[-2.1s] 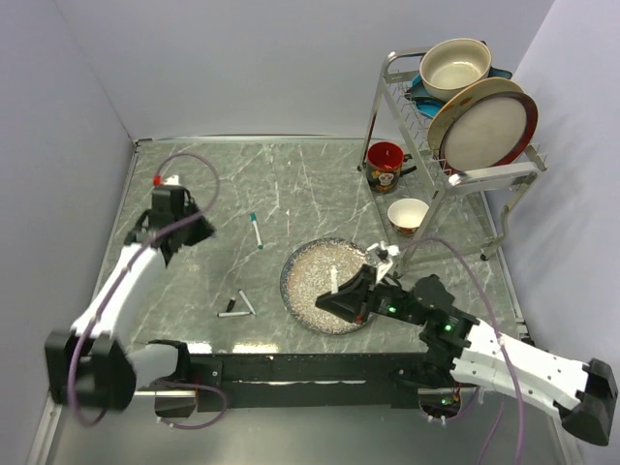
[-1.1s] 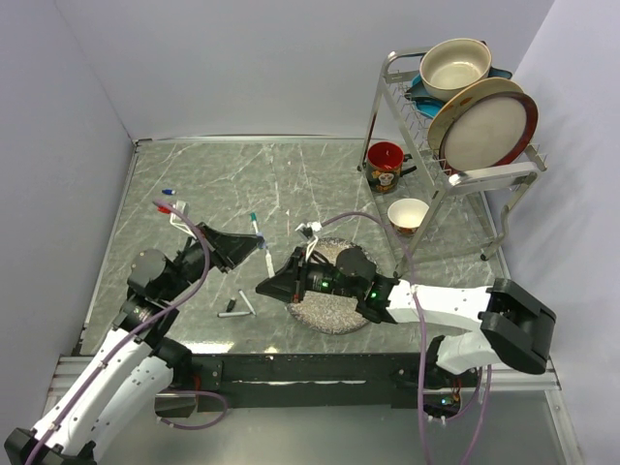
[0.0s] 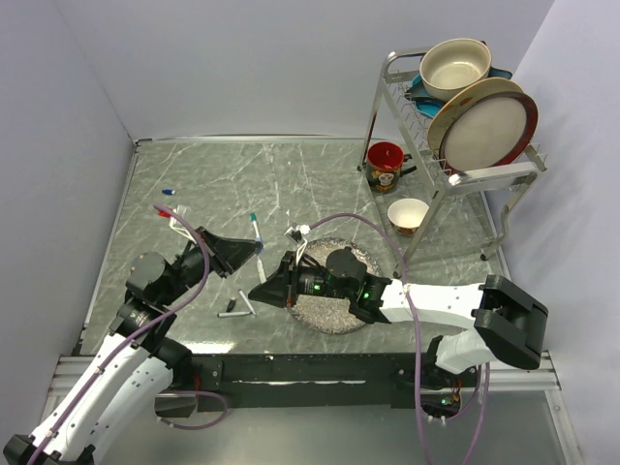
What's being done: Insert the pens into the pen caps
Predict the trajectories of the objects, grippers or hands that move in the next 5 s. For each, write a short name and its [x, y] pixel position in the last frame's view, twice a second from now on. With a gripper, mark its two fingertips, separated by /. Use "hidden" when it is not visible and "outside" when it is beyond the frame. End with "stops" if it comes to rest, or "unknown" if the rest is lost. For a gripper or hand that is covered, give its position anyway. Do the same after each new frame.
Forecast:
white pen with pale tip: [263, 277] [263, 277] [263, 277] [263, 278] [263, 278] [262, 279] [264, 279] [267, 280] [266, 287] stops
light blue pen cap: [260, 247] [260, 247] [259, 245] [258, 248] [257, 250] [255, 255] [257, 257] [260, 258] [260, 267] [259, 268] [254, 271]
robot's left gripper: [259, 242]/[260, 242] [258, 241]/[259, 241] [257, 240]/[257, 240] [255, 241]/[256, 241] [256, 243]/[257, 243] [255, 252]/[256, 253] [254, 256]/[258, 262] [256, 254]/[260, 271] [262, 246]/[266, 260] [264, 253]/[266, 260] [261, 262]/[261, 262]
robot's right gripper: [248, 295]/[250, 292] [249, 296]/[250, 293] [249, 295]/[251, 293] [249, 295]/[251, 293] [250, 295]/[252, 293] [248, 295]/[250, 293] [252, 294]/[253, 290] [254, 301]/[254, 297] [253, 311]/[254, 307] stops

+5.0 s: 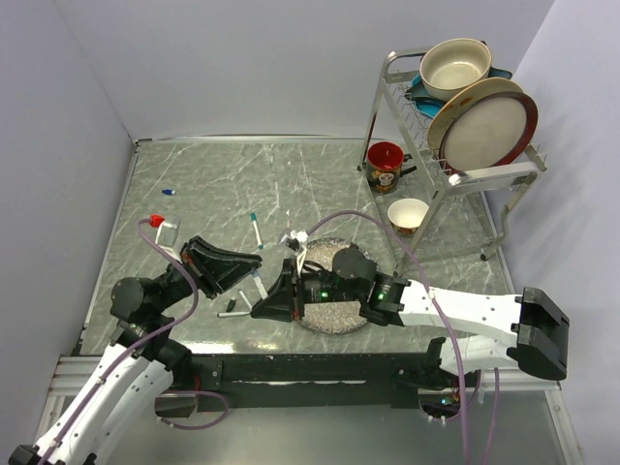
white pen with pale tip: [263, 291] [261, 286] [256, 282] [255, 274] [255, 268] [259, 263] [260, 260] [260, 259] [277, 266] [281, 265] [255, 232]
light blue pen cap: [254, 271] [249, 266] [242, 262] [238, 256] [240, 249] [244, 245] [246, 240] [246, 239] [265, 241] [276, 238] [251, 212]
robot's left gripper: [261, 261]/[261, 261] [254, 255]/[254, 255] [246, 253]/[246, 253] [243, 245]/[243, 246] [250, 235]/[250, 235] [247, 237]/[247, 237] [253, 229]/[253, 229] [254, 231]/[254, 231] [265, 227]/[265, 227] [288, 229]/[288, 229] [248, 195]/[248, 195]
robot's right gripper: [251, 311]/[252, 307] [251, 303]/[253, 299] [247, 302]/[248, 299] [246, 293]/[248, 289] [249, 282]/[251, 279] [250, 283]/[251, 280] [249, 276]/[249, 274] [250, 278]/[249, 275] [257, 277]/[257, 274] [279, 266]/[282, 254] [304, 312]/[306, 285]

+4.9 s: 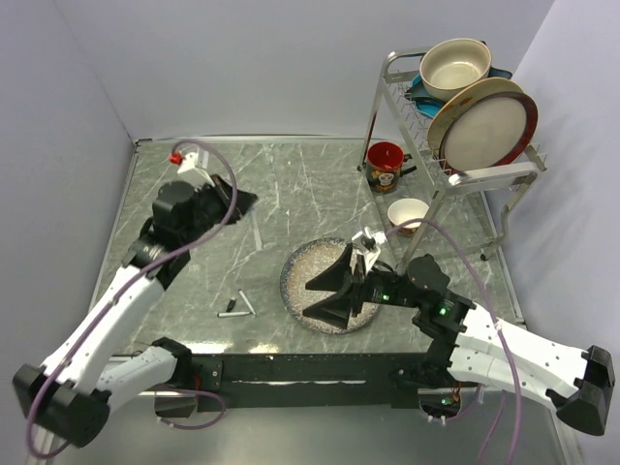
white pen with pale tip: [257, 232] [244, 230] [239, 232] [243, 235] [245, 236] [245, 236] [245, 236] [245, 236] hidden [245, 236] [245, 236]
light blue pen cap: [253, 212] [238, 213] [234, 216] [238, 220] [240, 221] [240, 221] [240, 221] [240, 221] hidden [240, 221] [240, 221]
robot's left gripper: [254, 196]/[254, 196] [229, 205]/[229, 204] [232, 214]/[233, 214] [232, 217]/[240, 213] [197, 201]/[212, 188] [191, 253]/[205, 239] [203, 284]/[211, 271] [212, 254]/[223, 247] [238, 240]/[248, 252] [250, 268]/[252, 282] [246, 285]/[247, 299]
robot's right gripper: [303, 310]/[306, 284] [301, 320]/[304, 291] [299, 320]/[303, 292] [300, 321]/[303, 292] [302, 320]/[306, 292] [289, 303]/[308, 288] [280, 304]/[305, 295] [277, 314]/[302, 302] [295, 305]/[315, 291] [324, 301]/[340, 286] [336, 299]/[351, 284]

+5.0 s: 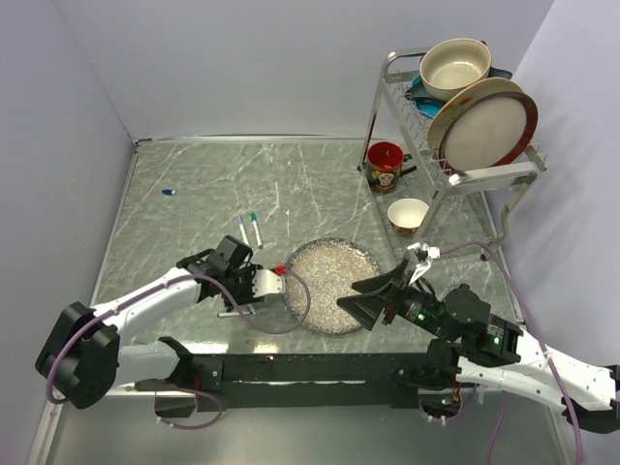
white pen with blue tip: [247, 302] [247, 302] [247, 302] [247, 302] hidden hidden hidden [278, 272] [277, 269] [275, 266] [280, 269]
robot's left gripper: [245, 286]/[246, 300] [245, 288]/[245, 300] [249, 289]/[249, 298] [254, 289]/[254, 290] [257, 290]/[257, 291] [261, 275]/[262, 276] [279, 272]/[279, 273] [279, 277]/[279, 277] [278, 276]/[278, 277] [278, 275]/[278, 276] [274, 251]/[284, 269]
robot's right gripper: [337, 299]/[351, 284] [338, 299]/[352, 284] [343, 299]/[356, 283] [346, 300]/[358, 284] [345, 301]/[356, 286] [338, 301]/[349, 287] [305, 291]/[314, 282] [280, 277]/[289, 264] [273, 272]/[277, 266] [271, 265]/[271, 265] [275, 259]/[275, 258]

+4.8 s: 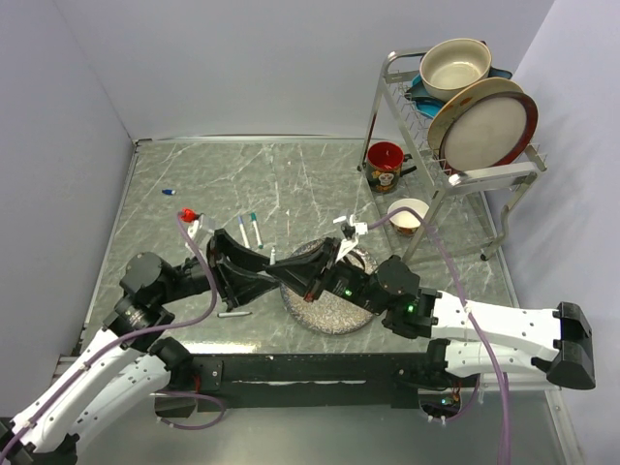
white pen with blue tip: [272, 266] [291, 272] [309, 277] [326, 280] [330, 279] [332, 279] [338, 279] stops
robot's left gripper: [277, 262]/[280, 279] [265, 237]/[283, 246] [199, 197]/[229, 178] [145, 189]/[161, 170] [158, 180]/[172, 167] [164, 185]/[178, 173] [165, 194]/[178, 185] [166, 199]/[180, 192] [168, 198]/[181, 196] [165, 192]/[178, 191] [174, 193]/[174, 193]
robot's right gripper: [268, 266]/[268, 266] [290, 256]/[291, 256] [307, 269]/[308, 268] [325, 279]/[325, 278] [327, 279]/[327, 278] [326, 278]/[326, 277] [332, 277]/[332, 277] stops

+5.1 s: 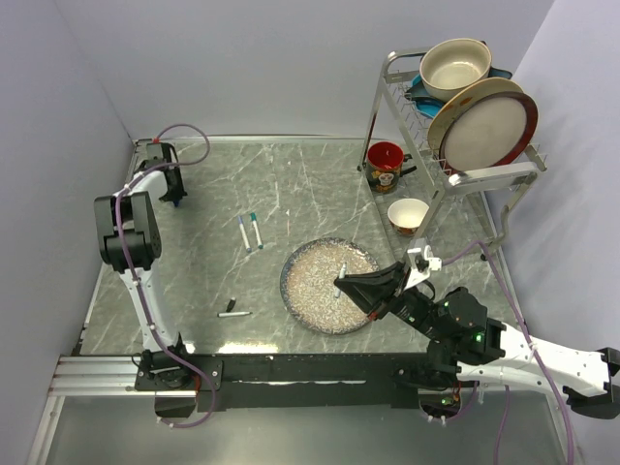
white pen with blue tip: [340, 279] [311, 291] [284, 297] [267, 295] [257, 293] [255, 292] stops
dark blue pen cap: [176, 201] [226, 204] [258, 234] [257, 253] [254, 257] [253, 259] [252, 258] [251, 260] stops
robot's left gripper: [178, 198]/[178, 198] [209, 181]/[209, 181] [266, 238]/[266, 238] [254, 250]/[254, 250] [252, 252]/[252, 252] [252, 254]/[252, 254] [251, 252]/[251, 252] [250, 254]/[250, 254] stops
robot's right gripper: [335, 278]/[335, 278] [310, 290]/[311, 290] [277, 301]/[277, 301] [263, 295]/[263, 294] [252, 293]/[253, 292] [251, 292]/[252, 292] stops

